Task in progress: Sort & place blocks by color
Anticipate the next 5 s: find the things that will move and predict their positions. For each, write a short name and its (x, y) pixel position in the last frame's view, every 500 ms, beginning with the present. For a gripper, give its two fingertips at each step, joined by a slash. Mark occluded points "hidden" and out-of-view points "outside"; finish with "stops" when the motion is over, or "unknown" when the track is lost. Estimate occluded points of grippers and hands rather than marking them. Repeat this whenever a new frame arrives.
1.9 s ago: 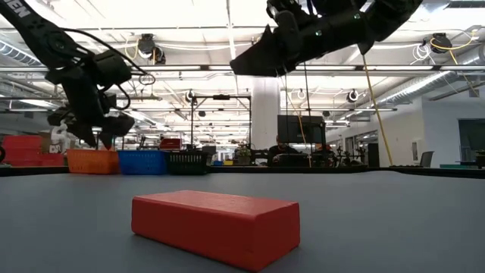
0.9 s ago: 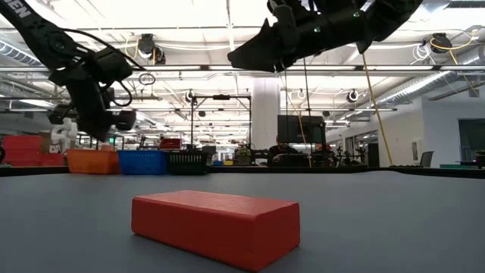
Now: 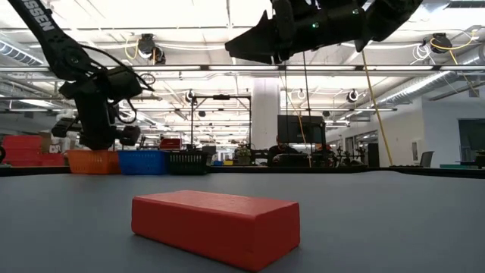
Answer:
robot's left gripper: (106, 156)/(107, 156) (122, 132)/(123, 131) (164, 86)/(165, 85) (175, 36)/(174, 33) (199, 54)/(199, 35) (207, 33)/(208, 14) (209, 28)/(210, 10) (208, 37)/(209, 19) (208, 34)/(208, 16) (208, 16)/outside (210, 15)/outside
robot's right gripper: (227, 48)/(232, 55) (227, 47)/(232, 54) (239, 28)/(230, 47) (277, 93)/(268, 105) (447, 107)/(443, 118) outside outside outside outside (293, 14)/(294, 24) outside

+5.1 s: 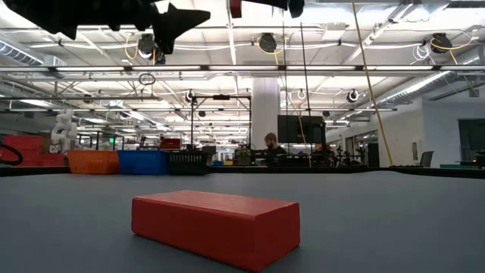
small red block: (236, 5) (227, 4) (219, 2) (208, 12) (209, 24) (208, 58) hidden hidden hidden hidden hidden
robot's left gripper: (210, 16)/outside (216, 14)/outside (220, 19)/outside (221, 19)/outside (221, 21)/(221, 10) (205, 76)/(211, 71) (160, 130)/(168, 129) (150, 136)/(165, 134) (172, 117)/(190, 105) (213, 60)/(215, 36) (226, 48)/(227, 22)
robot's right gripper: outside outside outside outside/(213, 2) outside/(215, 13) (226, 58)/(235, 69) (238, 75)/(243, 81) (235, 70)/(240, 75) (238, 75)/(242, 79) (265, 72)/(252, 87) (286, 77)/(273, 90)

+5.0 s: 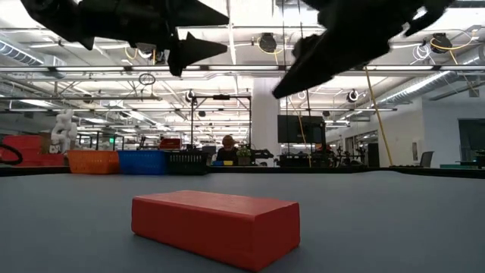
red rectangular block: (216, 227) (216, 227) (215, 227) (215, 226) (208, 221) (230, 115) (201, 17) (191, 27) stops
robot's left gripper: (226, 48)/(227, 22) (232, 33)/(228, 9) outside outside outside outside outside (191, 12)/outside (187, 21)/outside (199, 31)/(178, 17) (202, 26)/(183, 12)
robot's right gripper: (286, 77)/(273, 90) (303, 43)/(294, 68) (236, 55)/(252, 103) (195, 174)/(243, 188) (229, 223)/(254, 213) (242, 113)/(249, 121) (212, 16)/(222, 22) (200, 34)/(211, 38) stops

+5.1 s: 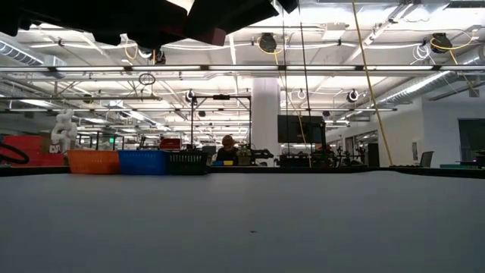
red rectangular block: (188, 28) (191, 35) (196, 77) (168, 105) (151, 121) hidden hidden hidden hidden hidden hidden
robot's left gripper: (201, 26)/(184, 14) (202, 32)/(194, 26) (203, 75)/(206, 76) (166, 112)/(172, 113) (152, 121)/(160, 121) (146, 124)/(168, 123) (189, 97)/(195, 82) (182, 24)/outside (181, 17)/outside (197, 26)/outside (189, 22)/outside
robot's right gripper: (198, 33)/(209, 37) (196, 34)/(215, 40) (192, 26)/(217, 36) (195, 20)/(219, 31) (195, 21)/(219, 31) (195, 21)/(219, 31) (214, 16)/(236, 26) (278, 7)/(293, 25) (302, 34)/(304, 46) (307, 27)/(307, 42) (320, 13)/(317, 28)

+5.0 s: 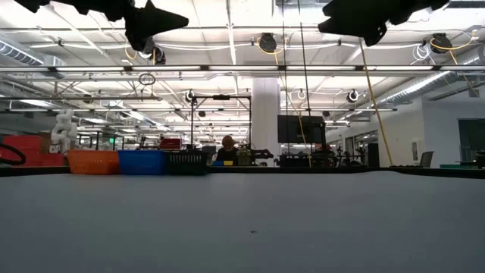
robot's left gripper: (189, 22)/outside (153, 15)/(152, 14) (111, 29)/(110, 28) (94, 45)/(94, 45) (90, 44)/(90, 44) (97, 46)/(96, 46) stops
robot's right gripper: (320, 13)/(317, 28) (340, 37)/(339, 39) (365, 56)/(365, 56) (374, 62)/(374, 62) (377, 70)/(377, 70) stops

